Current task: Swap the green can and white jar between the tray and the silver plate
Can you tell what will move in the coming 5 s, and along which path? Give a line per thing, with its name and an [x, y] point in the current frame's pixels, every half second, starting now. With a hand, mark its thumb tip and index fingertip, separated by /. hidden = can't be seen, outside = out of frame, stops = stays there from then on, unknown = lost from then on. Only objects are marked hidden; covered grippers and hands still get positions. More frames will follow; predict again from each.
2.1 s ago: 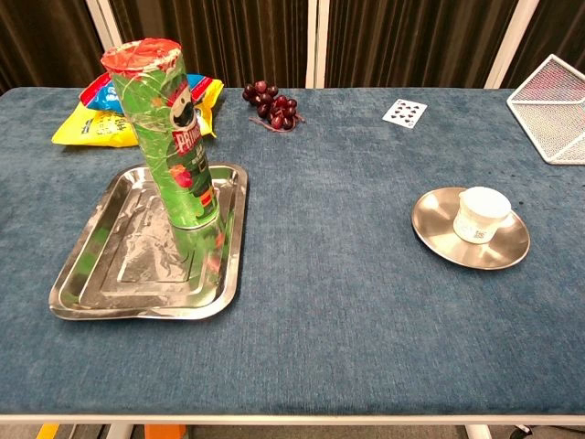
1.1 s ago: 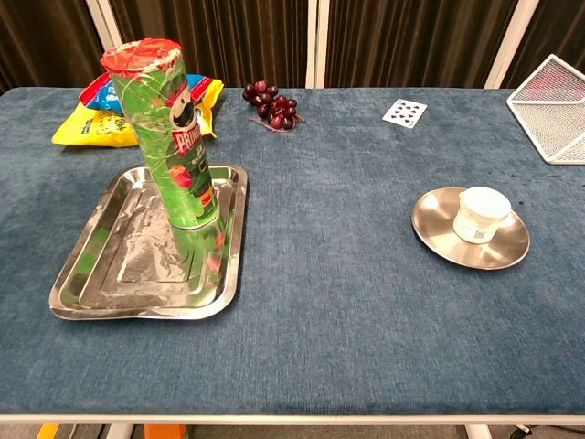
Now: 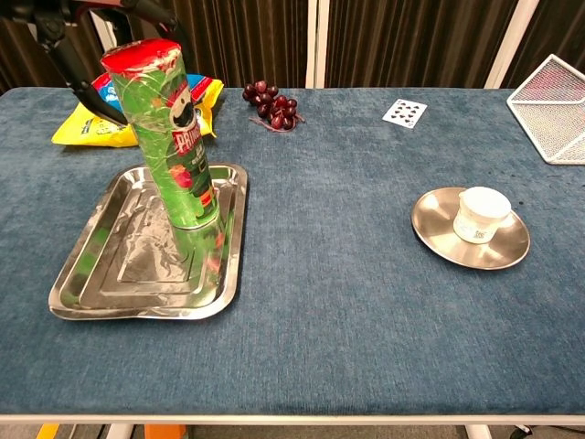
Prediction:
green Pringles can: [168, 135] [194, 119] [254, 107] [274, 119] stops
small white jar: [481, 215] [481, 215] [481, 215] [481, 215] [481, 215] [481, 215] [481, 215] [481, 215] [482, 217] [435, 200] [360, 226]
left robot hand: [125, 122]/[186, 60] [164, 104]/[211, 51] [232, 87]/[272, 40] [256, 98]/[298, 45] [223, 87]/[286, 17] [129, 78]/[178, 11] outside outside outside outside outside
right robot hand: outside outside outside outside outside outside outside [505, 232]/[460, 155] [490, 231]/[463, 190] [445, 215]/[415, 174] [371, 243]/[338, 202]

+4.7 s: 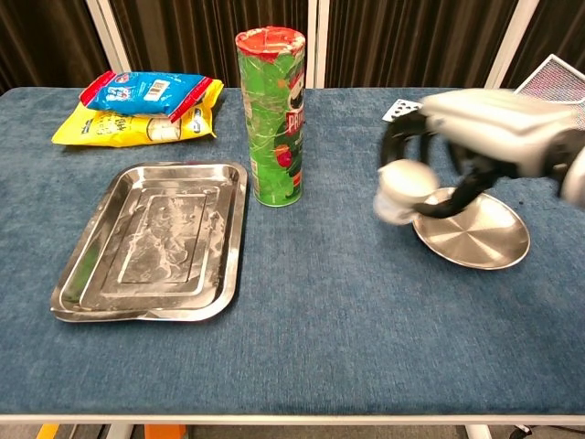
green Pringles can: [274, 117] [274, 117] [274, 117] [274, 117] [274, 117] [274, 117] [278, 87] [414, 94] [485, 122] [497, 142] [498, 145]
small white jar: [404, 191] [331, 249] [329, 253] stops
right robot hand: [415, 208]/[384, 166] [342, 266]/[307, 226] [336, 165]/[324, 103] [325, 82]/[327, 5] [292, 80]/[267, 4] [282, 106]/[249, 37] [289, 71]/[262, 23] [435, 74]/[412, 23] [511, 101]/[479, 45] [526, 123]/[471, 33] outside

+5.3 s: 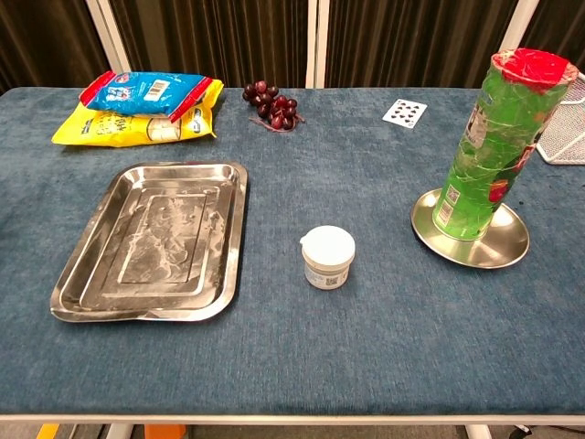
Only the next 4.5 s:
small white jar: [327, 257] [327, 257] [327, 257] [327, 257] [327, 257] [327, 257] [325, 258] [318, 236] [274, 219] [206, 213]
left robot hand: outside [63, 231]/[119, 125] [224, 262]/[305, 174] [281, 280]/[355, 222] [302, 281]/[362, 243] [312, 285]/[360, 256] [312, 285]/[354, 261] [307, 264]/[346, 239] [260, 243]/[306, 207] [185, 231]/[246, 181]

